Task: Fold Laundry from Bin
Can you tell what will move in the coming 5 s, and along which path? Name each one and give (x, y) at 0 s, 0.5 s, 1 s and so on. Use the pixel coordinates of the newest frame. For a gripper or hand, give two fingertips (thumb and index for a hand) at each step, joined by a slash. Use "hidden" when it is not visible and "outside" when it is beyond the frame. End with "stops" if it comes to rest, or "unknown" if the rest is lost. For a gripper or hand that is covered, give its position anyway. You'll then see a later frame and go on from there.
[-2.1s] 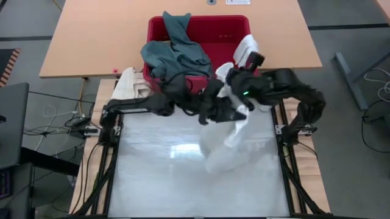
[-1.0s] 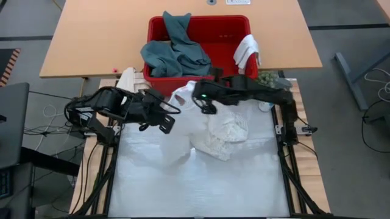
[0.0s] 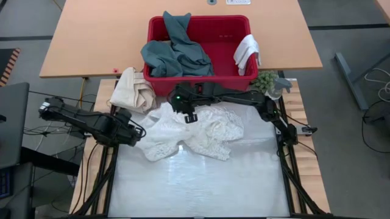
white lace top: (191, 130) (191, 130) (191, 130) (191, 130) (194, 138) (201, 148) (205, 151) (205, 151) (201, 144) (195, 134) (189, 125)
robot's left gripper: (129, 128)/(132, 129) (150, 132)/(155, 139) (154, 138)/(157, 146) (155, 137)/(158, 146) (157, 146)/(159, 154) (157, 157)/(157, 166) (165, 164)/(163, 173) (169, 170)/(167, 178) (164, 173)/(164, 173) (148, 131)/(148, 131) (128, 83)/(128, 83)
robot's right gripper: (181, 106)/(180, 100) (208, 141)/(205, 132) (216, 160)/(214, 152) (216, 158)/(215, 150) (228, 155)/(228, 155) (250, 176)/(250, 176) (253, 178)/(253, 178) (252, 180)/(252, 180) (257, 184)/(257, 184) (250, 166)/(250, 166) (254, 95)/(255, 95)

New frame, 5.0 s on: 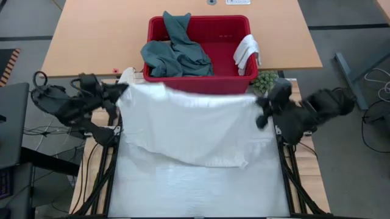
white lace top: (189, 125) (194, 98) (197, 104) (198, 143) (199, 152) (199, 153) (199, 153) (199, 153) (198, 152) (197, 147) (195, 143)
robot's left gripper: (128, 83)/(128, 83) (120, 56)/(120, 56) (143, 111)/(143, 111) (147, 178)/(147, 178) (144, 192)/(145, 194) (154, 178)/(156, 182) (156, 113)/(159, 116) (161, 106)/(166, 110) (166, 114)/(171, 118) (168, 125)/(170, 126) (161, 109)/(161, 109)
robot's right gripper: (254, 95)/(255, 95) (262, 47)/(263, 47) (253, 100)/(254, 100) (254, 163)/(254, 163) (259, 196)/(260, 187) (242, 166)/(246, 156) (235, 115)/(238, 105) (230, 106)/(232, 98) (230, 113)/(230, 106) (230, 113)/(230, 113) (239, 105)/(239, 105)

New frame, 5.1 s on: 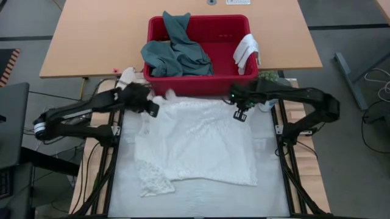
white lace top: (195, 142) (189, 148) stops
robot's left gripper: (157, 105)/(157, 105) (153, 115)/(154, 117) (157, 117)/(161, 122) (145, 133)/(147, 139) (150, 146)/(152, 153) (152, 152)/(155, 159) (153, 151)/(155, 158) (152, 158)/(154, 166) (154, 172)/(155, 180) (132, 157)/(138, 160) (158, 166)/(161, 172)
robot's right gripper: (240, 105)/(240, 105) (234, 111)/(236, 106) (233, 125)/(233, 117) (245, 163)/(246, 154) (245, 178)/(245, 168) (243, 176)/(242, 168) (242, 174)/(242, 174) (246, 167)/(246, 166) stops

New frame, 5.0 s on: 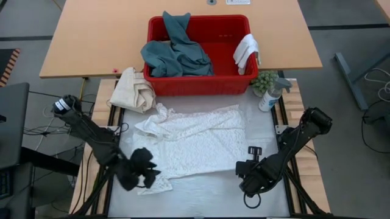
white lace top: (189, 145) (189, 145) (189, 145) (189, 145) (189, 145) (190, 142) (190, 137) (191, 125) (191, 112) (193, 100) (197, 89)
robot's left gripper: (158, 166)/(161, 172) (172, 174)/(174, 182) (172, 172)/(174, 180) (173, 172)/(174, 180) (174, 173)/(175, 181) (170, 174)/(170, 174) (158, 157)/(158, 157) (148, 142)/(148, 142) (139, 105)/(139, 105) (148, 52)/(148, 52) (155, 73)/(155, 73)
robot's right gripper: (247, 167)/(247, 166) (246, 168)/(246, 167) (246, 168)/(246, 168) (246, 168)/(246, 168) (246, 168)/(246, 168) (246, 169)/(246, 169) (240, 150)/(240, 150) (235, 127)/(235, 127) (246, 93)/(246, 93) (260, 43)/(260, 43) (254, 57)/(254, 57)

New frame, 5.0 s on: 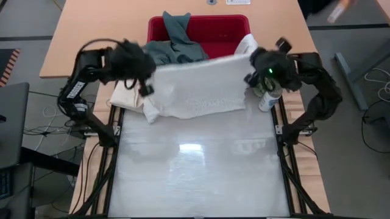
white lace top: (197, 89) (196, 124) (196, 145) (195, 142) (198, 87) (201, 69) (193, 115) (197, 139) (197, 146) (200, 129) (199, 57)
hand on the left: outside (341, 61)/(334, 65) (347, 120)/(339, 125) outside outside outside outside outside outside outside outside
robot's left gripper: (155, 73)/(155, 73) (156, 139)/(156, 139) (155, 187)/(155, 187) (158, 169)/(158, 169) (134, 18)/(134, 18) (153, 46)/(153, 46) (163, 129)/(163, 129) (149, 167)/(149, 167) (146, 185)/(146, 185) (160, 104)/(160, 105) (143, 13)/(143, 13)
robot's right gripper: (254, 57)/(254, 57) (240, 132)/(240, 131) (257, 173)/(257, 172) (242, 140)/(242, 140) (274, 21)/(275, 21) (277, 26)/(277, 26) (234, 109)/(234, 108) (249, 167)/(250, 167) (256, 184)/(256, 184) (246, 94)/(246, 94) (282, 27)/(282, 26)

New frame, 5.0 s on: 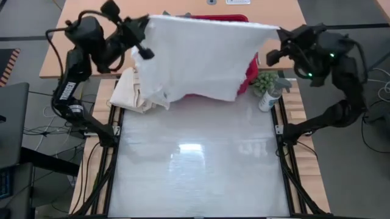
white lace top: (199, 57) (202, 93) (197, 129) (196, 144) (196, 149) (198, 155) (198, 161) (198, 161) (198, 161) (198, 161) (202, 159)
robot's left gripper: (143, 13)/(143, 13) (155, 80)/(155, 80) (159, 144)/(159, 144) (158, 178)/(158, 178) (156, 189)/(156, 189) (157, 194)/(156, 197) (158, 185)/(156, 192) (160, 116)/(163, 123) (153, 120)/(156, 124) (158, 120)/(162, 123) (159, 122)/(163, 125)
robot's right gripper: (282, 27)/(282, 26) (256, 74)/(256, 74) (236, 147)/(236, 147) (248, 182)/(248, 182) (251, 196)/(251, 195) (253, 209)/(253, 207) (242, 197)/(244, 191) (223, 129)/(226, 124) (220, 114)/(222, 110) (227, 115)/(227, 115) (246, 117)/(246, 117)

